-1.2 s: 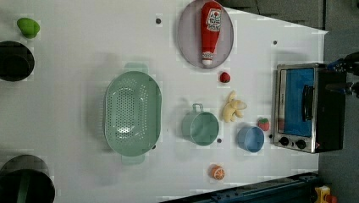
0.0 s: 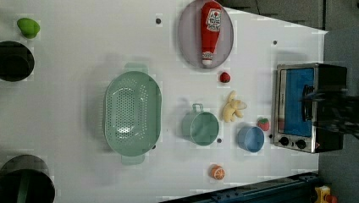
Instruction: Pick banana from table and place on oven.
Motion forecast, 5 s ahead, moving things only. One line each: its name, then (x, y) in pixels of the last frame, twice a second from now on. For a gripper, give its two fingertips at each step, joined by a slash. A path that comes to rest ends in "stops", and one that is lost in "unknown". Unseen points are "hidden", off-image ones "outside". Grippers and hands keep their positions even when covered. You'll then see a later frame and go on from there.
yellow plush banana: (233, 108) (233, 108) (233, 108) (234, 110) (236, 114) (239, 112) (241, 110) stops
robot gripper: (301, 100)/(313, 124) (250, 99)/(265, 117) (240, 94)/(252, 112) (228, 102)/(239, 118) (221, 112)/(229, 121) (232, 112)/(236, 116) (266, 109)/(270, 112) (324, 101)/(328, 104) outside outside outside

